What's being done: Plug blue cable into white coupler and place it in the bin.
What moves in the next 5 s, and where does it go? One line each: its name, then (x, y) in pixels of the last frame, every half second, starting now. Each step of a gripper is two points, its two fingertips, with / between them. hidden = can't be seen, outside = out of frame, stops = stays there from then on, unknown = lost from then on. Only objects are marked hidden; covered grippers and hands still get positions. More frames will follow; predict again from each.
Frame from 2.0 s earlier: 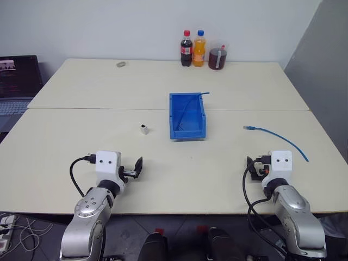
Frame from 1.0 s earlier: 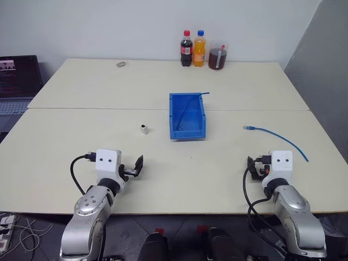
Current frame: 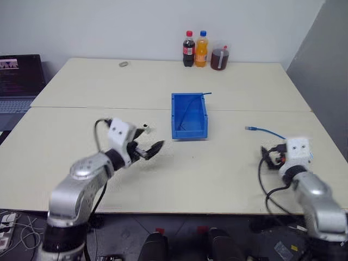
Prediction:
blue ethernet cable: (281, 137) (278, 136) (276, 137) (265, 140) (234, 155) (166, 159) (160, 167) (160, 167) (160, 167) (166, 162) (205, 129)
white coupler: (146, 129) (143, 130) (143, 131) (141, 131) (141, 130) (145, 129) (144, 129) (141, 130) (143, 129) (139, 130) (140, 129)
left gripper: (145, 129)/(165, 140) (213, 138)/(219, 162) (220, 138)/(227, 162) (194, 134)/(202, 157) (162, 153)/(173, 176) (130, 180)/(150, 196) (129, 181)/(150, 196) (114, 168)/(128, 185) (122, 169)/(128, 182) (128, 176)/(130, 180) (165, 154)/(167, 157)
right gripper: (261, 146)/(288, 144) (283, 138)/(302, 130) (277, 146)/(290, 141) (272, 148)/(277, 145) (244, 157)/(246, 154) (179, 160)/(181, 158) (173, 172)/(177, 160) (194, 170)/(199, 150) (196, 167)/(202, 147) (195, 169)/(201, 150) (187, 161)/(194, 147)

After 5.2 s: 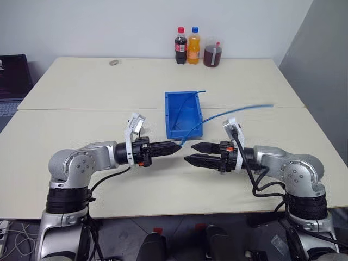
blue ethernet cable: (221, 115) (226, 114) (226, 113) (229, 107) (235, 101) (239, 98) (242, 97) (245, 100) (235, 105) (215, 119) (204, 134)
white coupler: (140, 129) hidden hidden hidden (141, 129) (143, 129) (141, 129) (142, 130) (155, 145) (177, 164) (180, 164)
left gripper: (180, 145)/(182, 147) (185, 151)/(186, 152) (185, 151)/(187, 152) (175, 147)/(180, 152) (147, 140)/(160, 150) (128, 131)/(145, 141) (137, 127)/(150, 134) (139, 130)/(147, 133) (153, 144)/(159, 149) (176, 161)/(179, 170) (179, 162)/(183, 170)
right gripper: (184, 158)/(191, 146) (184, 148)/(186, 145) (182, 148)/(185, 146) (185, 142)/(187, 140) (191, 133)/(193, 131) (193, 130)/(195, 128) (196, 129)/(198, 127) (198, 131)/(201, 129) (191, 138)/(194, 135) (179, 150)/(181, 146) (178, 157)/(180, 153)

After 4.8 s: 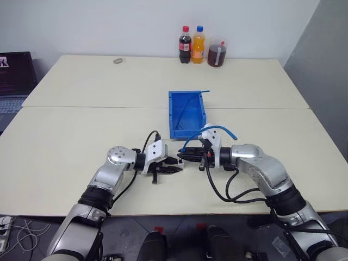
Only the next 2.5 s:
blue ethernet cable: (206, 130) (204, 136) (204, 141) (203, 145) (204, 146) (202, 143)
right gripper: (177, 155)/(178, 151) (178, 159)/(179, 154) (177, 161)/(178, 156) (177, 164)/(177, 159) stops

